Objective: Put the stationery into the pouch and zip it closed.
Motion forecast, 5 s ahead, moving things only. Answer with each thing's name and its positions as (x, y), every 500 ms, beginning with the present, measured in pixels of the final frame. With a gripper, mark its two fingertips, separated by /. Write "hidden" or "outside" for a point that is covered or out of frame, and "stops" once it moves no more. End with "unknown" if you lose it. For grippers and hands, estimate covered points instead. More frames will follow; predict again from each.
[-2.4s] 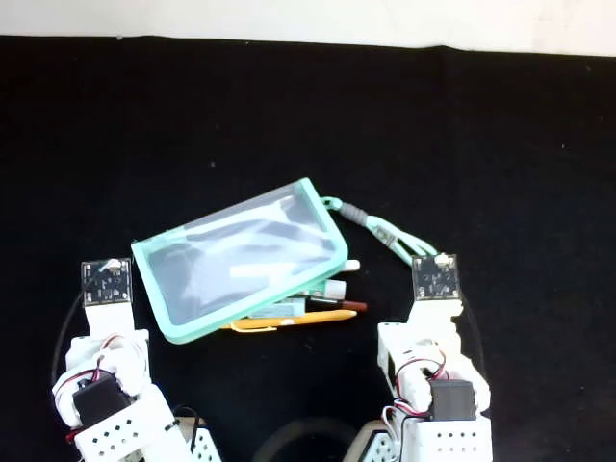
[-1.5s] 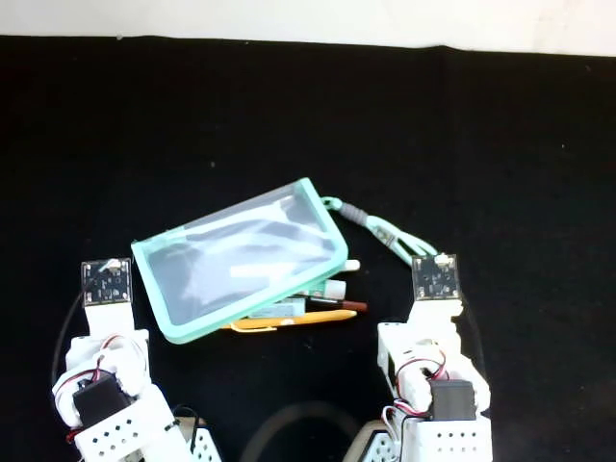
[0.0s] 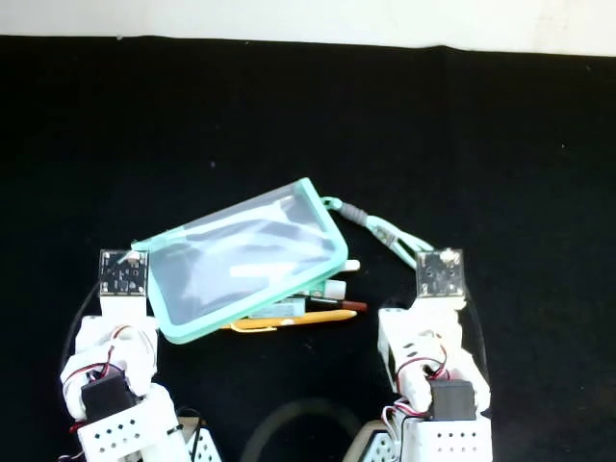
left gripper: (134, 315)/(124, 315) (131, 309)/(121, 309) (125, 291)/(115, 291) (131, 278)/(121, 277) (124, 271)/(114, 270) (116, 264)/(107, 262) (131, 277)/(121, 275) (137, 291)/(127, 289) (139, 297)/(130, 295) stops
right gripper: (397, 296)/(434, 295) (397, 296)/(434, 295) (404, 287)/(443, 281) (418, 286)/(456, 278) (423, 272)/(463, 264) (428, 259)/(470, 249) (411, 269)/(450, 245) (400, 272)/(435, 244) (407, 272)/(439, 244) (409, 268)/(440, 241) (409, 261)/(438, 236)

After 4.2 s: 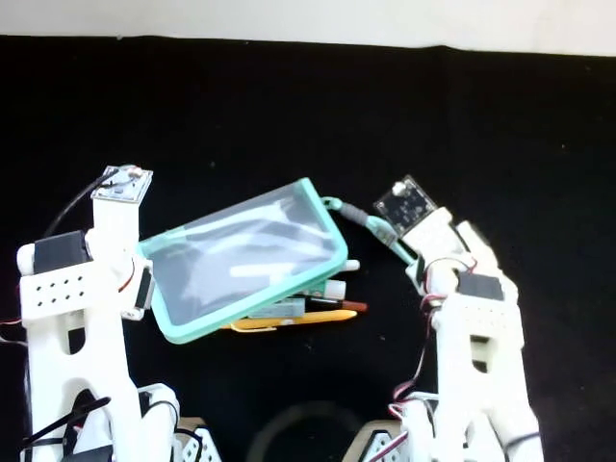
mint-trimmed clear zipper pouch: (240, 261) (240, 261) (240, 261) (240, 261) (241, 259) (250, 253) (256, 257) (255, 263) (270, 256) (272, 246) (297, 242)
right gripper: (409, 272)/(441, 244) (409, 265)/(439, 239) (410, 259)/(436, 236) (413, 255)/(429, 241) (419, 244)/(427, 238) (432, 220)/(442, 215) (428, 182)/(440, 178) (430, 123)/(443, 121) (408, 79)/(424, 75) (369, 41)/(387, 35) (343, 31)/(362, 23)

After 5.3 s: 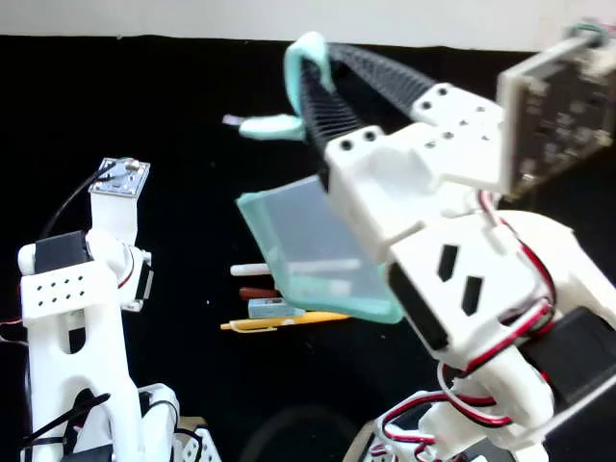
mint-trimmed clear zipper pouch: (321, 248) (270, 235) (257, 262) (256, 279) (247, 280) (243, 284) (249, 278) (198, 260) (194, 268) (197, 275) (202, 275)
left gripper: (139, 288)/(129, 286) (140, 287)/(130, 285) (127, 283)/(117, 281) (82, 263)/(72, 262) (51, 239)/(41, 239) (56, 210)/(44, 209) (77, 183)/(5, 168) (82, 215)/(0, 207) (76, 195)/(0, 185) (106, 188)/(24, 172) (129, 201)/(43, 183)
right gripper: (308, 60)/(327, 48) (265, 92)/(283, 80) (247, 107)/(266, 94) (247, 107)/(266, 95) (231, 120)/(249, 106) (215, 133)/(232, 118) (210, 119)/(227, 105) (163, 103)/(179, 91) (150, 110)/(166, 97) (145, 113)/(161, 99) (146, 106)/(162, 93)

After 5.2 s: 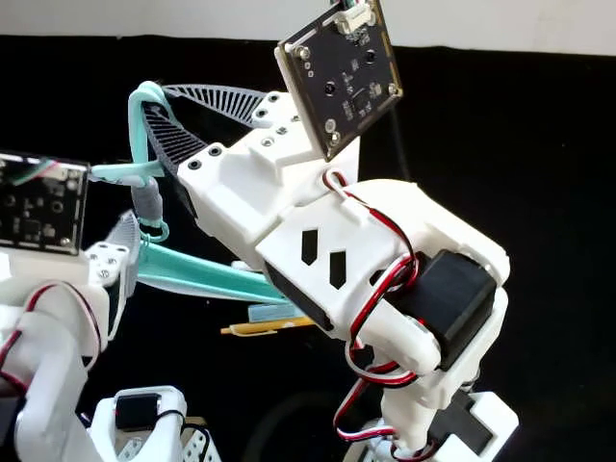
mint-trimmed clear zipper pouch: (203, 272) (200, 270) (200, 270) (203, 272) (205, 272) (196, 262) (153, 234) (142, 218) (150, 203) (153, 199) (155, 193)
left gripper: (130, 210)/(45, 193) (122, 220)/(40, 207) (120, 226)/(59, 218) (123, 237)/(111, 237) (130, 238)/(121, 236) (121, 225)/(114, 223) (82, 205)/(75, 204) (66, 186)/(59, 188) (72, 160)/(65, 162) (73, 154)/(66, 157) (75, 152)/(70, 155)
right gripper: (146, 102)/(163, 90) (146, 101)/(162, 89) (146, 102)/(161, 89) (145, 104)/(160, 91) (152, 116)/(167, 103) (175, 147)/(190, 134) (219, 167)/(234, 154) (265, 166)/(276, 158) (301, 146)/(311, 138) (346, 126)/(356, 118) (389, 108)/(400, 100)

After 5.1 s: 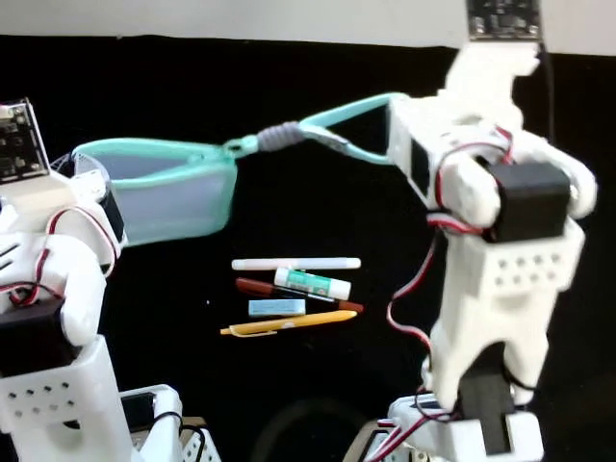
mint-trimmed clear zipper pouch: (156, 192) (162, 192) (168, 192) (168, 192) (168, 192) (168, 192) (165, 192) (161, 192) (156, 191) (151, 189) (145, 187)
left gripper: (76, 152)/(70, 155) (80, 157)/(74, 160) (84, 162)/(77, 165) (83, 162)/(76, 165) (82, 163)/(76, 166) (82, 164)/(75, 167) (77, 165)/(70, 168) (71, 166)/(65, 169) (64, 168)/(58, 171) (55, 170)/(48, 173) (45, 173)/(38, 176)
right gripper: (398, 105)/(408, 97) (397, 110)/(408, 102) (397, 115)/(408, 107) (376, 143)/(396, 131) (355, 171)/(383, 156) (334, 199)/(371, 180) (320, 245)/(347, 220) (307, 290)/(324, 259) (296, 318)/(306, 283) (289, 319)/(296, 285) (281, 321)/(286, 286)

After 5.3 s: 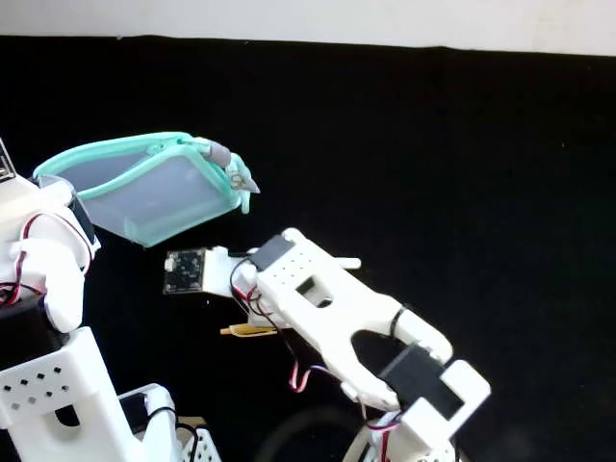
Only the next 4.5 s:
light blue eraser: hidden hidden hidden hidden (263, 231) (253, 197) (229, 141) (192, 89) (154, 36) (120, 21)
brown marker: hidden hidden hidden hidden hidden (274, 227) (249, 182) (213, 137) (176, 92) (146, 73)
right gripper: (277, 321)/(280, 287) (277, 321)/(279, 291) (274, 317)/(276, 291) (263, 295)/(272, 270) (258, 258)/(277, 237) (242, 206)/(271, 189) (215, 148)/(252, 133) (175, 98)/(218, 82) (134, 49)/(184, 30) (99, 34)/(150, 12)

